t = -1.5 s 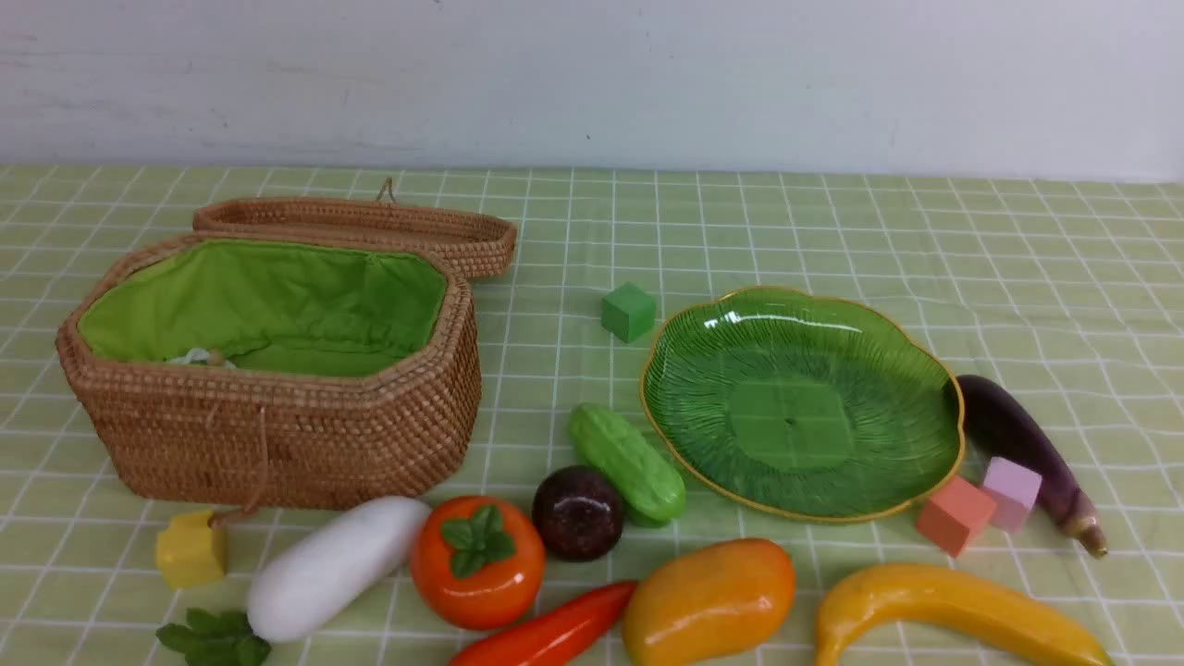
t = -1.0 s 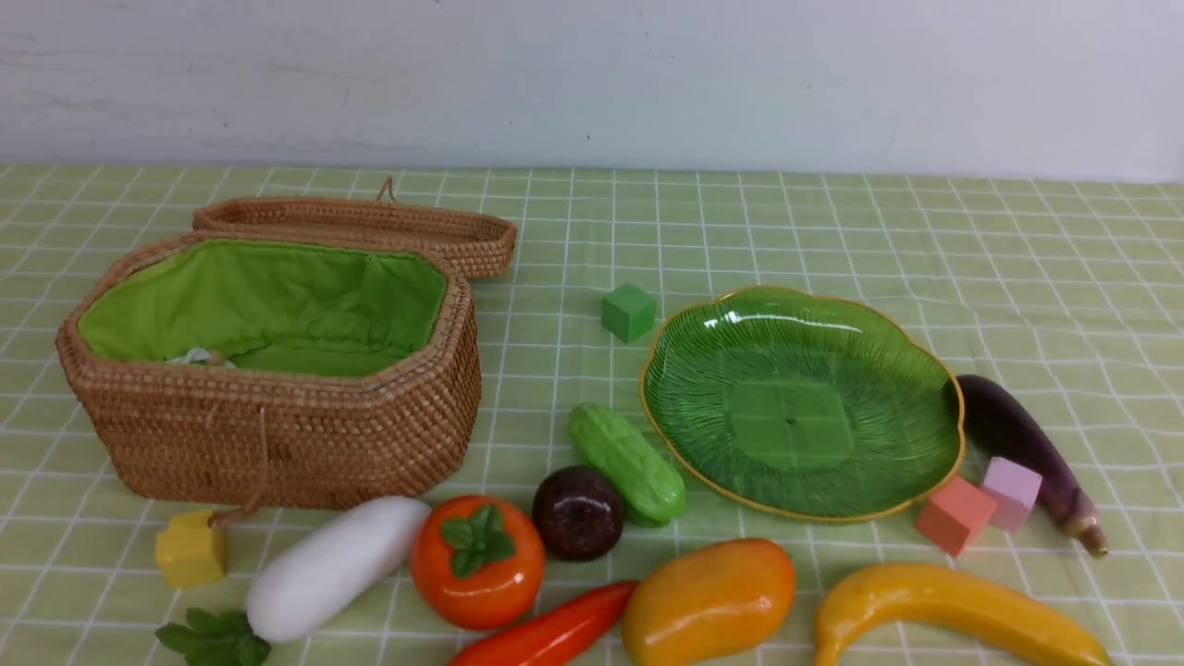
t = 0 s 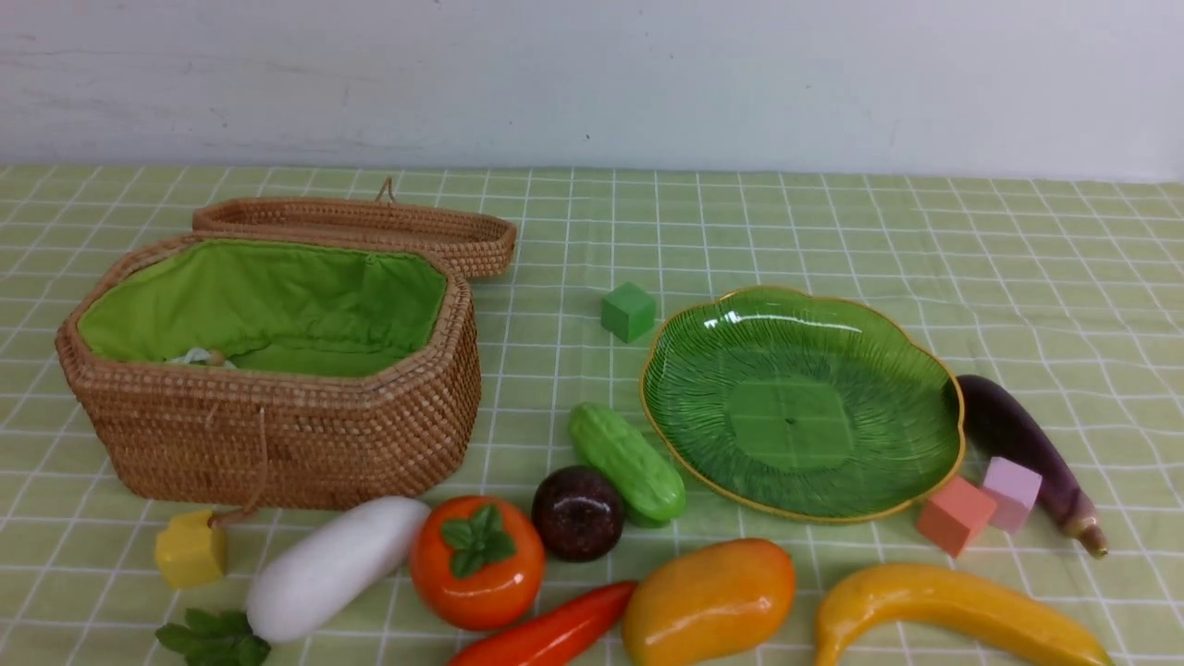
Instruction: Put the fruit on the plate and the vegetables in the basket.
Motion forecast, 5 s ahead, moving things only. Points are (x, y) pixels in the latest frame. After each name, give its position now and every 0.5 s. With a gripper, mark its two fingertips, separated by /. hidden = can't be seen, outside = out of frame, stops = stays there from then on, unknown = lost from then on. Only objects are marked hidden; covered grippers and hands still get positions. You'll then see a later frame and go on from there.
white radish with green leaves: (324, 575) (324, 575) (324, 575) (324, 575) (324, 575) (324, 575) (324, 575) (323, 575) (317, 575) (302, 573) (248, 540)
robot's left gripper: outside (136, 624)/(136, 624) (223, 664)/(223, 664) (253, 645)/(253, 645) (253, 641)/(253, 641) (257, 627)/(258, 627) (286, 614)/(287, 615) (285, 545)/(346, 598) (291, 554)/(339, 610) (274, 556)/(323, 610) (216, 526)/(278, 579)

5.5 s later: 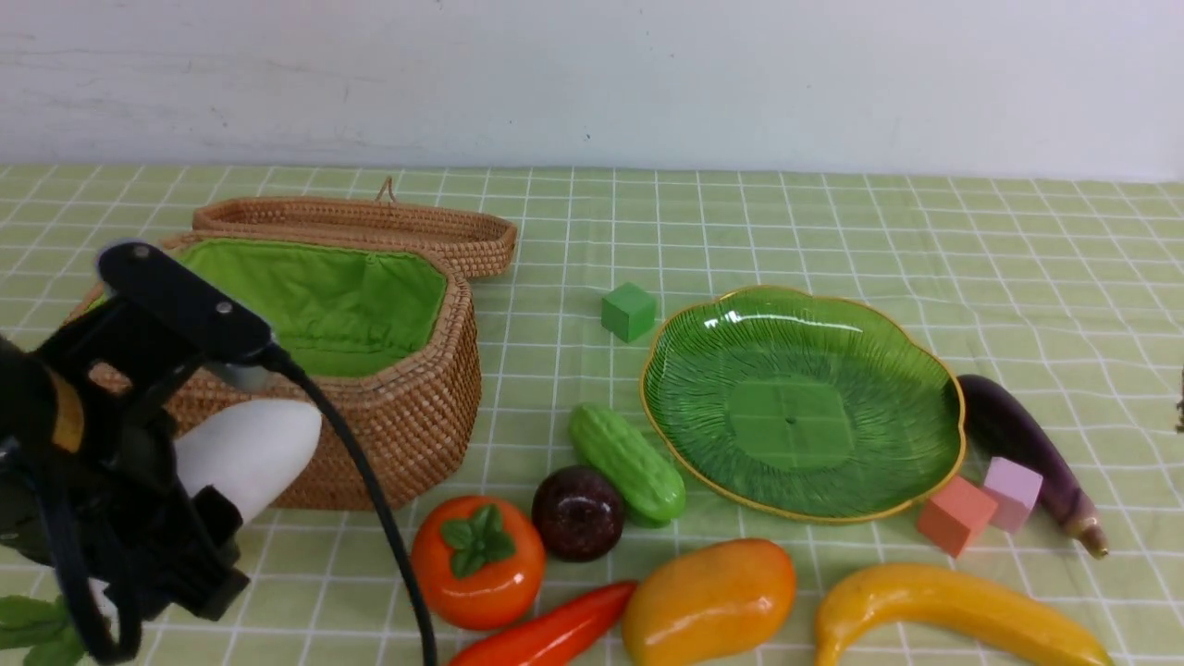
white radish with green leaves: (181, 507) (149, 375) (197, 243) (253, 272) (286, 341) (292, 361) stops
robot's left gripper: (143, 507)/(215, 564) (83, 361)/(150, 438) (193, 220)/(241, 287) (219, 230)/(256, 296) (215, 222)/(257, 299) (228, 230)/(268, 265) (311, 353)/(311, 353) (309, 392)/(309, 392) (401, 590)/(402, 592) (479, 529)/(550, 602) (484, 520)/(541, 593)
robot's right gripper: (1180, 374)/outside outside outside outside outside (1181, 359)/outside outside outside stops

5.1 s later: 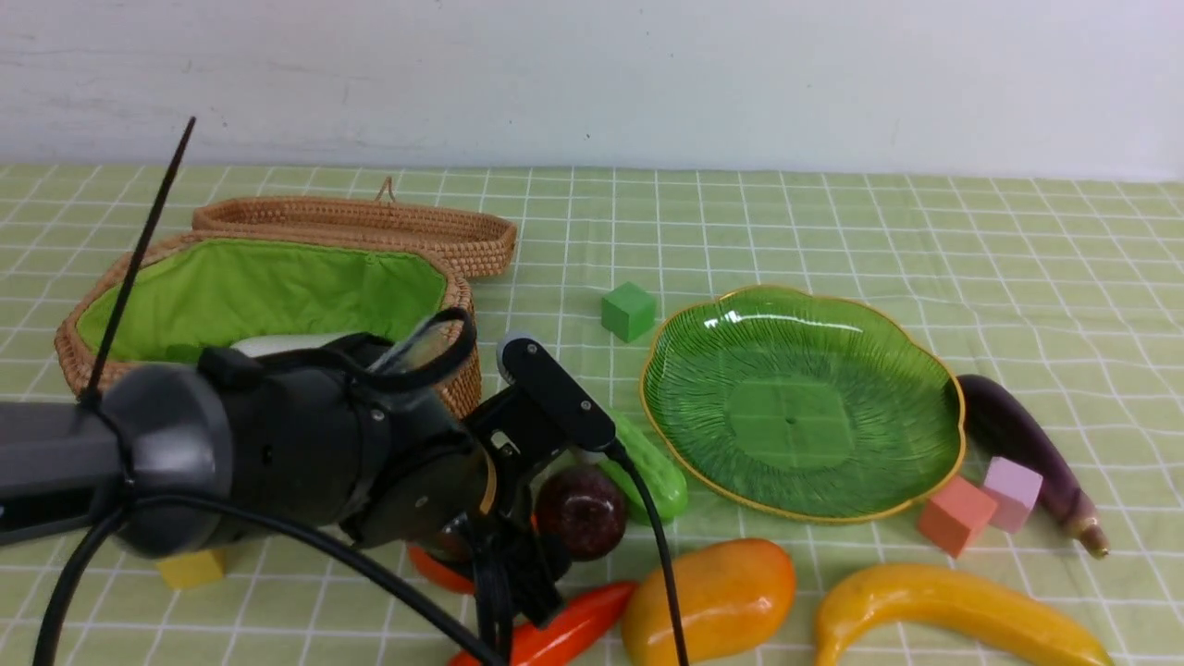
orange persimmon: (468, 533) (457, 522) (435, 535) (426, 516) (568, 442) (710, 368) (760, 389) (799, 417) (818, 450) stops
robot's left gripper: (480, 515)/(537, 587) (466, 511)/(515, 569) (444, 511)/(502, 567) (428, 479)/(491, 542) (473, 388)/(543, 447) (715, 339)/(773, 397) (797, 360)/(846, 410) (790, 345)/(859, 408) (722, 287)/(723, 287) (464, 440)/(464, 440) (485, 634)/outside

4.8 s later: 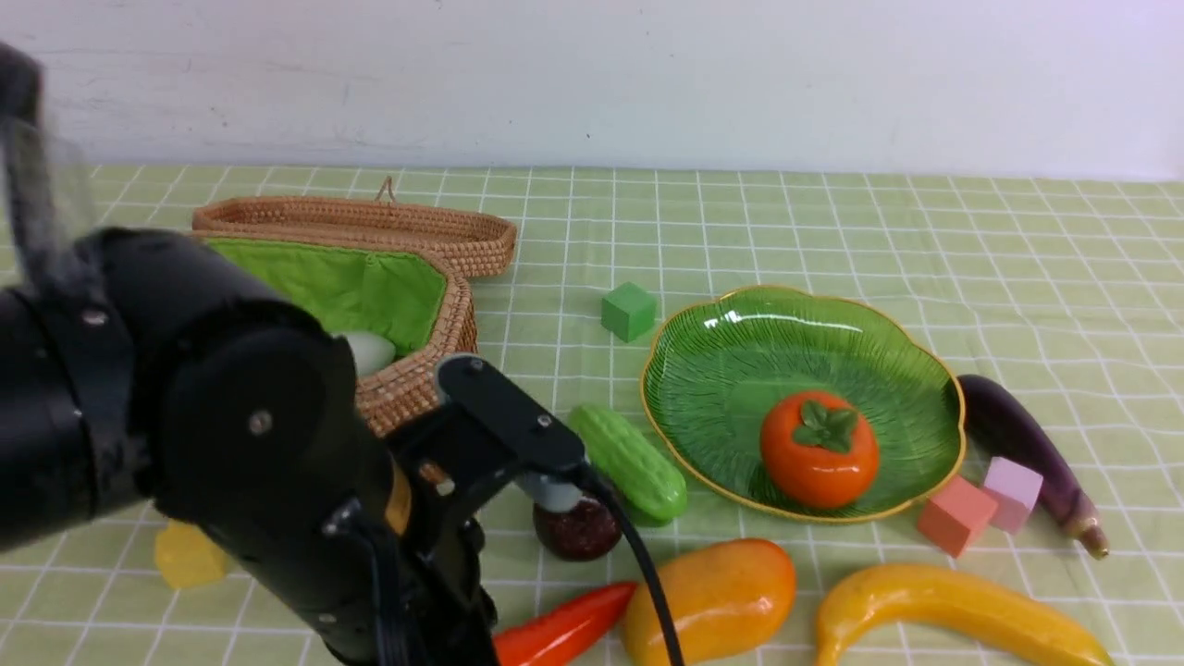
red-orange carrot with green leaves: (531, 638) (531, 638) (518, 650) (414, 558) (298, 290) (267, 229) (276, 260) (294, 308) (309, 346) hidden hidden
robot's left gripper: (452, 663)/outside (482, 624)/outside (460, 664)/outside (373, 595)/(408, 663) (228, 274)/(276, 328) (230, 239)/(271, 289) (223, 211)/(261, 264) (213, 200)/(273, 271) (291, 267)/(291, 267) (568, 565)/(568, 565) (575, 468)/(623, 511)
robot's right gripper: outside outside outside (1168, 504)/outside (940, 424)/(962, 376) (944, 420)/(967, 370) (945, 420)/(968, 370) (945, 421)/(968, 370) (1006, 435)/(1031, 392) outside outside

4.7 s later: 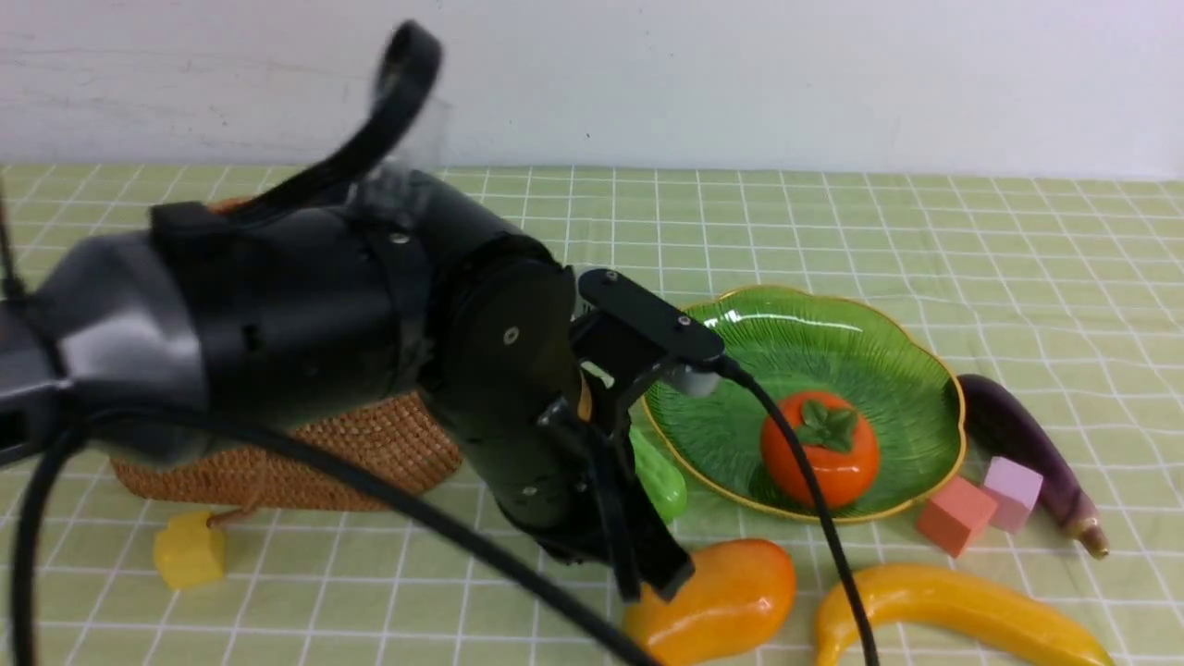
dark purple plum: hidden hidden hidden (558, 494) (659, 394) (757, 366) (749, 363) (746, 370) (743, 377) (740, 385) hidden
robot's left gripper: (595, 550)/(596, 551) (553, 466)/(625, 530) (563, 481)/(621, 538) (525, 463)/(585, 523) (646, 348)/(711, 411) (751, 330)/(810, 381) (743, 325)/(799, 379) (748, 284)/(811, 339) (737, 293)/(812, 346) (686, 318)/(686, 318) (681, 561)/(681, 561)

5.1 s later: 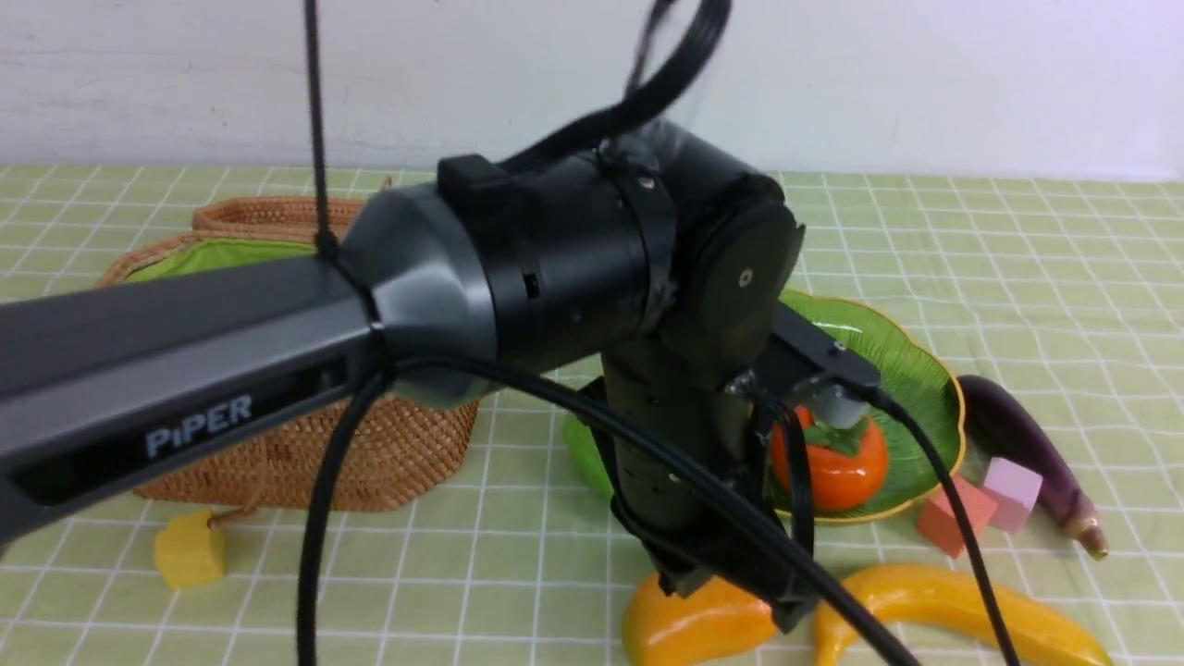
yellow-orange mango: (710, 601) (708, 603) (712, 567) (722, 500) (732, 433) (762, 355) (809, 267) (846, 271) (843, 337) (836, 382) (839, 388)
robot's left gripper: (684, 572)/(688, 575) (662, 576)/outside (638, 619)/outside (621, 575)/(670, 640) (619, 482)/(675, 548) (733, 364)/(788, 424) (748, 289)/(797, 335) (796, 303)/(838, 348) (788, 302)/(846, 358) (724, 194)/(725, 195) (375, 276)/(375, 276)
robot's right gripper: outside outside outside outside outside outside outside outside outside outside (854, 517)/(890, 493)

